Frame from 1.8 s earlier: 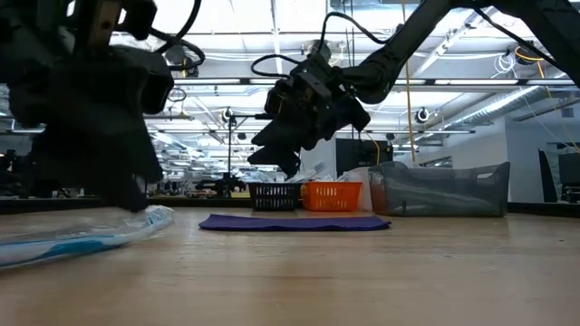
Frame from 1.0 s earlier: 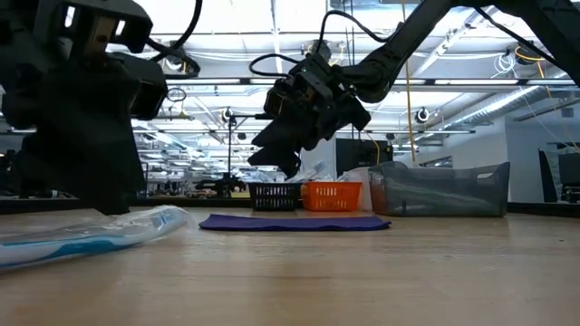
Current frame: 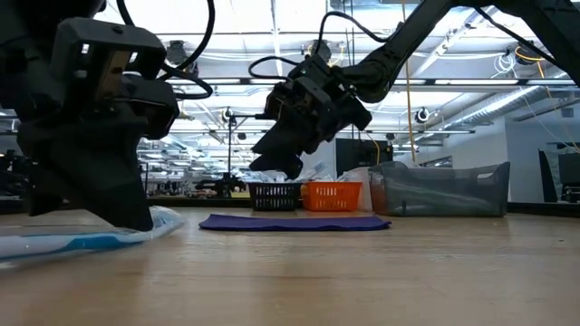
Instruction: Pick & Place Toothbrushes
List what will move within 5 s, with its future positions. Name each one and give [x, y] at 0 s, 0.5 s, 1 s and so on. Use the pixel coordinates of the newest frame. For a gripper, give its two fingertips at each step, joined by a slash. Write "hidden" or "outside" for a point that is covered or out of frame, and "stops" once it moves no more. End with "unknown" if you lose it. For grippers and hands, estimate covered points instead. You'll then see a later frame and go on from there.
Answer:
wrapped blue and white toothbrush: [83, 239] [126, 205] [169, 170] [212, 136] [213, 130] [220, 133] [233, 137] [253, 143] [268, 149] [274, 155] [280, 160]
robot's left gripper: [143, 233]/[144, 232] [148, 170]/[148, 170] [196, 100]/[196, 100] [229, 93]/[229, 93] [236, 90]/[236, 90] [236, 90]/[236, 90] [233, 83]/[237, 80] [225, 83]/[231, 76] [227, 99]/[233, 94] stops
robot's right gripper: [252, 150]/[250, 166] [255, 153]/[252, 169] [241, 135]/[237, 151] [228, 111]/[224, 128] [215, 108]/[216, 122] [215, 114]/[215, 116] [222, 120]/[222, 121] [247, 135]/[248, 136] [270, 137]/[270, 138] [270, 146]/[270, 147] [268, 149]/[272, 152]

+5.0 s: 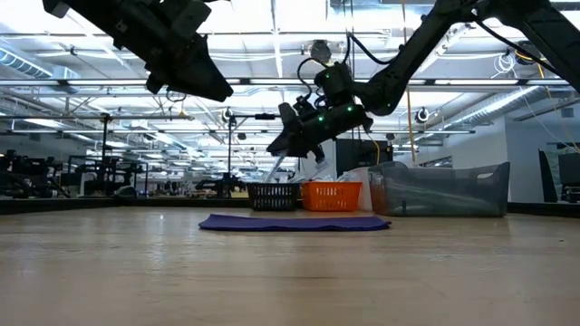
wrapped blue and white toothbrush: [280, 160] [289, 170] [294, 177] stops
robot's left gripper: [227, 99]/[233, 94] [227, 99]/[233, 94] [227, 99]/[233, 95] [225, 90]/[230, 88] [185, 90]/[188, 86] [162, 128]/[164, 124] [154, 148]/[157, 144] stops
robot's right gripper: [268, 149]/[272, 152] [273, 144]/[283, 150] [261, 126]/[269, 139] [311, 101]/[313, 114] [401, 86]/[399, 99] [422, 129]/[419, 140] [423, 130]/[419, 141] [430, 81]/[424, 97] [452, 31]/[443, 53] stops

